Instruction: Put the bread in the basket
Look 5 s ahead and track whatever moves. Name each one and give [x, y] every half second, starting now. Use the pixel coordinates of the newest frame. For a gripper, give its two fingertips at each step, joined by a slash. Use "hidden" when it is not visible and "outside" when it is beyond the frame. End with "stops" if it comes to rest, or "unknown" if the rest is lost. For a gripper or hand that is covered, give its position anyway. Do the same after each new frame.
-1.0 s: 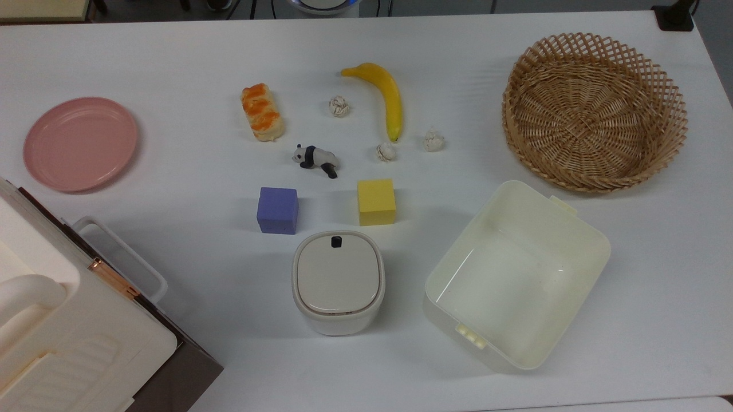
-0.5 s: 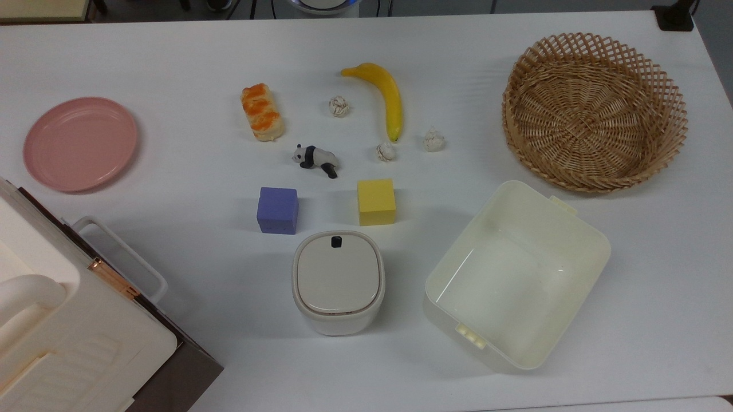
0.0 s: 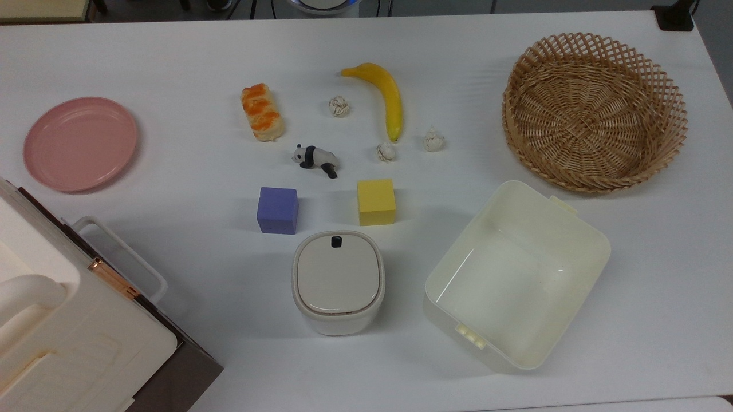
bread: [262, 112] [262, 112] [262, 112] [262, 112] [262, 112] [262, 112] [262, 112] [262, 112] [262, 112] [262, 113] [301, 108]
gripper: outside outside outside [230, 20]/[292, 22] [240, 37]/[299, 36] [251, 59]/[303, 56] [251, 84]/[297, 78] [245, 101]/[289, 96] [248, 110]/[285, 105] [257, 112]/[274, 110] [282, 103]/[300, 101]

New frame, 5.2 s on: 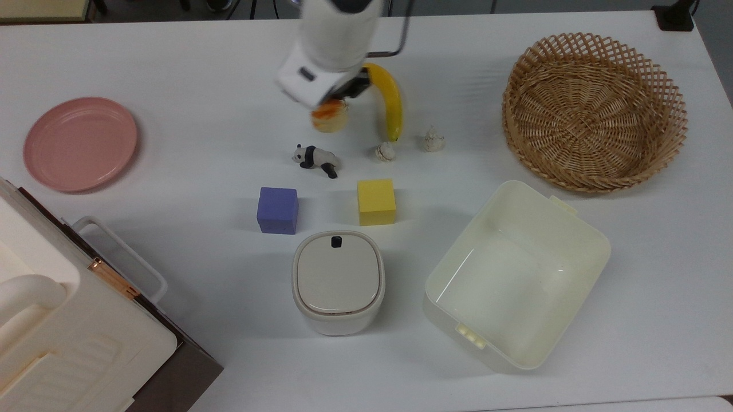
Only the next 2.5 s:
bread: [325, 104] [432, 94] [519, 83] [557, 74] [555, 110] [557, 111]
gripper: [318, 101]/[336, 100] [425, 96]/[444, 95] [505, 87]/[525, 87] [534, 75]/[571, 73] [513, 83]/[566, 82] [400, 94]/[457, 98]

